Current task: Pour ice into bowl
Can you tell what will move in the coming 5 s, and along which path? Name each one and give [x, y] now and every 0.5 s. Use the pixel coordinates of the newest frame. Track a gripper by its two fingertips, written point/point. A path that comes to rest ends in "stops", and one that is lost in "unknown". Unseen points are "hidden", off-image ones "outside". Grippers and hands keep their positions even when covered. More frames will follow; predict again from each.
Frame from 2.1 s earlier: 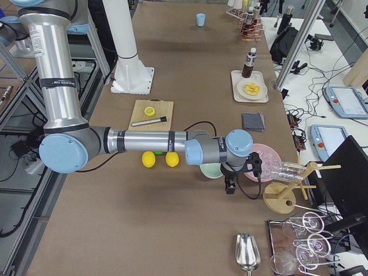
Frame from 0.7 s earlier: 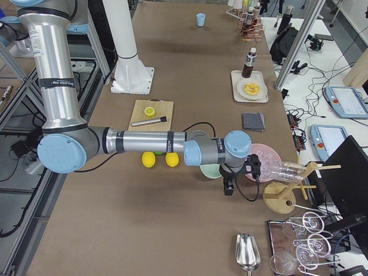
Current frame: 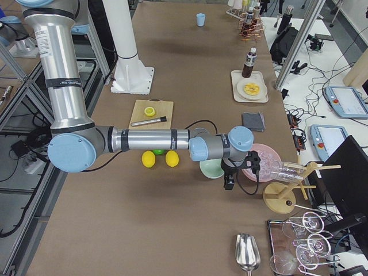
green bowl: [213, 166] [213, 166] [213, 166] [213, 166] [213, 165] [215, 162] [216, 158] [222, 148] [228, 126] [231, 96] [228, 78]
robot's left gripper: outside outside outside/[207, 1] [202, 7]/[208, 12] [200, 9]/[206, 13] [195, 6]/[202, 11] [196, 11]/[204, 15] [196, 17]/[205, 21] [195, 20]/[203, 25] stops
robot's right gripper: [225, 168]/[226, 187] [229, 160]/[231, 177] [230, 163]/[233, 179] [223, 166]/[226, 182] [217, 168]/[220, 183] [216, 172]/[217, 178] [218, 170]/[219, 171] [227, 154]/[227, 154] [234, 120]/[234, 121] [232, 98]/[232, 99] [229, 85]/[229, 85]

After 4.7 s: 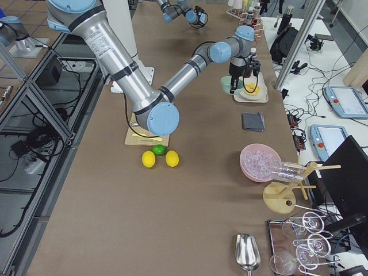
green bowl: [232, 85] [226, 74] [220, 64] [214, 64] [209, 64] [205, 64] stops
light blue cup: [201, 20] [201, 20] [201, 20] hidden hidden hidden hidden hidden hidden hidden [209, 28]
wooden mug tree: [293, 186] [293, 186] [293, 186] [293, 186] [293, 186] [293, 186] [293, 186] [293, 186] [291, 186] [287, 186] [283, 186]
clear glass mug: [286, 172] [286, 172] [286, 172] [286, 172] [286, 172] [286, 172] [286, 172] [286, 172] [285, 174] [282, 179] [280, 184]
robot's left gripper: [193, 20]/[201, 26] [192, 20]/[200, 25] [193, 22]/[201, 27] [193, 22]/[201, 26] [195, 19]/[203, 24] [196, 17]/[204, 22] [195, 17]/[203, 21] [195, 17]/[202, 21] [199, 17]/[205, 21] [206, 15]/[213, 19] [207, 24]/[214, 28]
robot's right gripper: [232, 93]/[232, 94] [226, 79]/[226, 80] [216, 69]/[216, 70] [211, 65]/[211, 65] [208, 69]/[208, 69] [203, 70]/[203, 70] [205, 70]/[204, 72] [227, 57]/[225, 64] [248, 70]/[249, 79] [251, 113]/[255, 126] [240, 158]/[244, 175]

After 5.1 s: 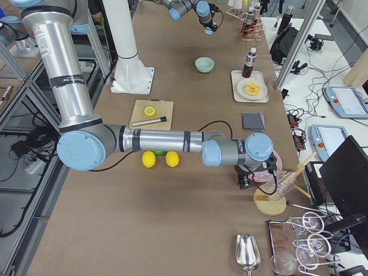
light blue cup: [209, 28] [204, 35] [199, 43] [198, 48] [198, 52] [198, 57] [202, 59] [205, 61] stops
robot's left gripper: [206, 26]/[213, 30] [201, 35]/[209, 39] [196, 42]/[204, 45] [191, 50]/[199, 52] [191, 56]/[200, 58] [194, 59]/[203, 60] [198, 65]/[206, 66] [201, 64]/[210, 64] stops
robot's right gripper: [237, 163]/[241, 180] [233, 175]/[235, 195] [231, 174]/[232, 195] [229, 174]/[230, 195] [229, 174]/[230, 195] [229, 175]/[230, 195] [229, 175]/[230, 195] [230, 174]/[231, 195] stops

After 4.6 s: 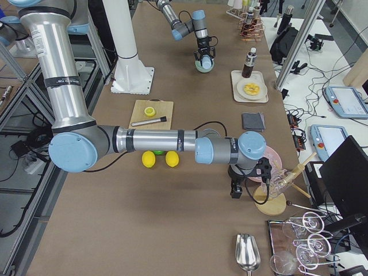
light blue cup: [206, 62] [207, 60] [209, 57] [211, 52] [218, 42] [224, 32] [223, 27] [218, 24] [213, 23] [207, 24] [203, 25]
robot's left gripper: [202, 67]/[211, 65] [202, 66]/[211, 64] [203, 64]/[212, 61] [207, 60]/[216, 56] [215, 48]/[224, 44] [222, 36]/[231, 31] [222, 27]/[230, 25] [213, 25]/[221, 25] [205, 21]/[213, 23] [202, 19]/[209, 22] [200, 22]/[207, 25]
robot's right gripper: [232, 173]/[233, 194] [231, 173]/[232, 194] [230, 174]/[231, 195] [229, 175]/[230, 195] [230, 175]/[231, 195] [231, 174]/[232, 194] [232, 171]/[233, 192] [232, 171]/[233, 191] [235, 163]/[234, 182] [236, 142]/[233, 157] [236, 117]/[233, 129]

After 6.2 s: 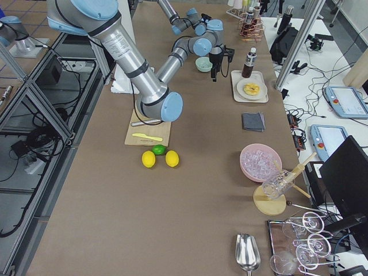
green bowl: [205, 64] [205, 64] [205, 64] [205, 64] [205, 64] [206, 63] [208, 66] [214, 75] [219, 83] [220, 102] [219, 125]
ice cubes: [205, 66] [205, 66] [205, 66] [205, 65] [205, 65] [206, 65] [208, 68] [213, 76] [218, 85] [219, 104] [218, 127]
robot's left gripper: [199, 23]/[208, 28] [202, 19]/[210, 24] [204, 12]/[212, 18] outside/[218, 6] outside outside outside outside/[217, 0] outside/[216, 1] outside outside
robot's right gripper: [215, 69]/[212, 78] [206, 59]/[204, 67] [207, 60]/[205, 67] [209, 64]/[207, 72] [207, 67]/[206, 71] [205, 69]/[204, 70] [207, 66]/[207, 66] [218, 66]/[218, 67] [223, 86]/[223, 86] [223, 113]/[224, 113] [224, 132]/[224, 133]

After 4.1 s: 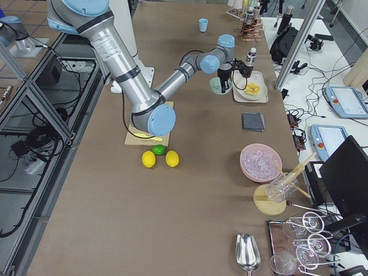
green bowl: [221, 86] [220, 109] [218, 132] [216, 152] [211, 164] [208, 170] [206, 174] [206, 176] stops
ice cubes: [220, 87] [219, 111] [217, 134] [215, 153] [210, 166] [207, 171] [205, 175] [205, 177] stops
robot's left gripper: outside/[217, 0] outside outside outside outside stops
robot's right gripper: [223, 94]/[223, 95] [223, 119]/[224, 119] [223, 139]/[224, 139] [223, 162]/[223, 163] [217, 175]/[217, 176] [213, 180]/[213, 180] [212, 179]/[214, 183] [212, 177]/[215, 185] [215, 168]/[221, 183] [220, 160]/[225, 177] [221, 164]/[225, 183]

